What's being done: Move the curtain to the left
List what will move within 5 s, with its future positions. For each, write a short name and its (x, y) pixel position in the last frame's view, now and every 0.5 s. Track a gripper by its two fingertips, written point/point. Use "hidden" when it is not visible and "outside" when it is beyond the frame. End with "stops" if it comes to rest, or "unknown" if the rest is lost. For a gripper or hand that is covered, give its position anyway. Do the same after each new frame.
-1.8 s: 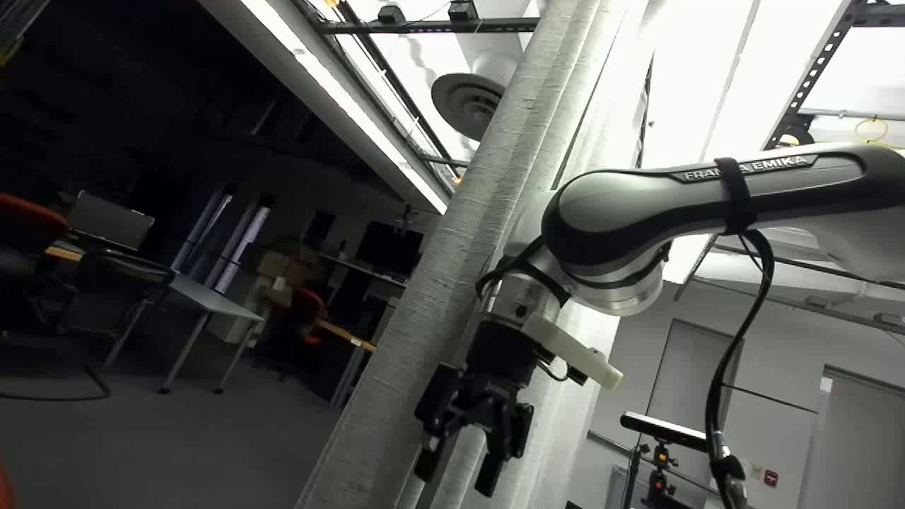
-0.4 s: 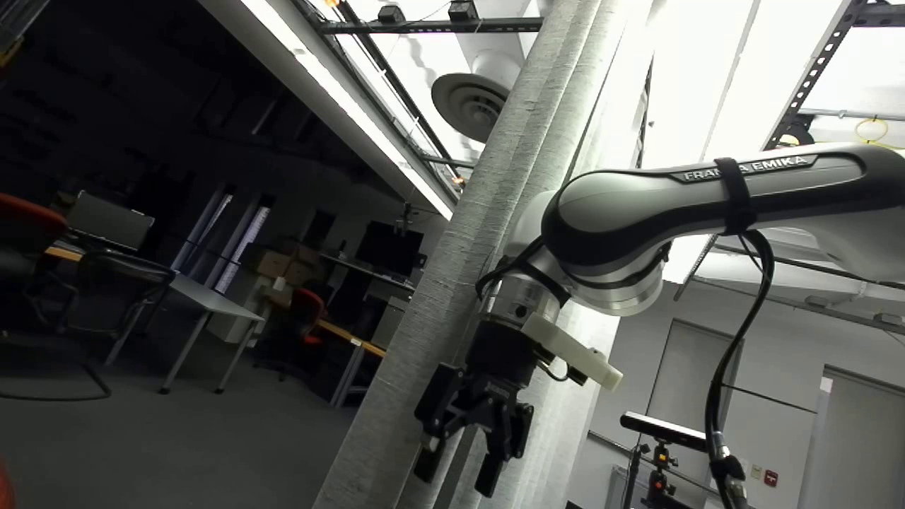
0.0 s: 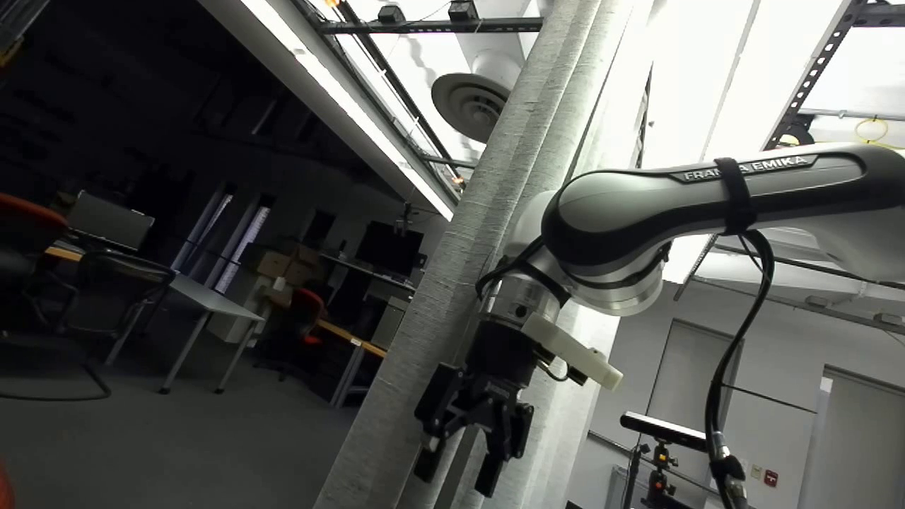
gripper: (481, 493)/(425, 481) (481, 493)/(425, 481) (481, 493)/(425, 481) (481, 492)/(425, 480) (458, 454)/(405, 436) (456, 390)/(408, 368) (483, 345)/(441, 324) (492, 318)/(452, 296) (501, 333)/(461, 314) (515, 366)/(473, 350) (520, 351)/(479, 336)

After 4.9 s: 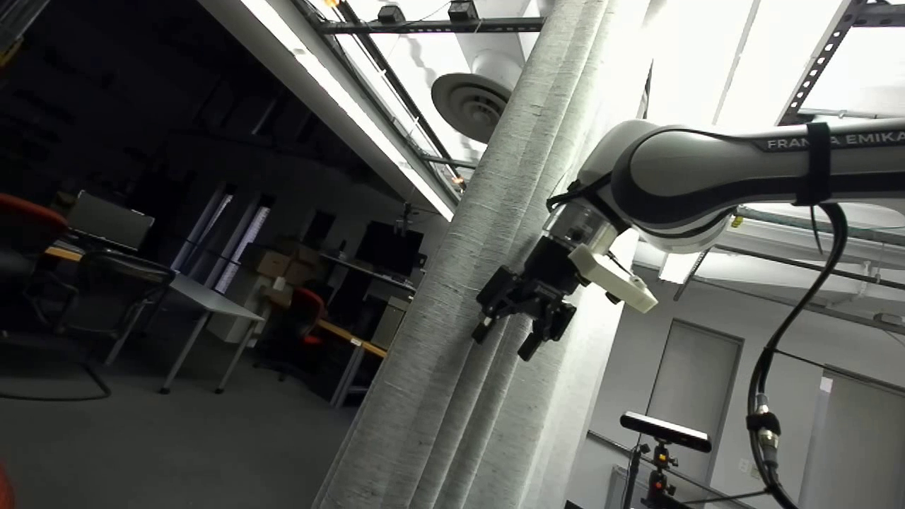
light grey curtain: (523, 269) (521, 269) (513, 269) (505, 270) (498, 270) (493, 270) (471, 269) (402, 267) (331, 257) (307, 248) (304, 247)
gripper: (521, 356)/(479, 341) (503, 313)/(465, 294) (482, 263)/(449, 240) (484, 201)/(455, 170) (492, 159)/(466, 124) (464, 156)/(446, 133) (436, 144)/(433, 141) (385, 50)/(384, 48) outside outside outside

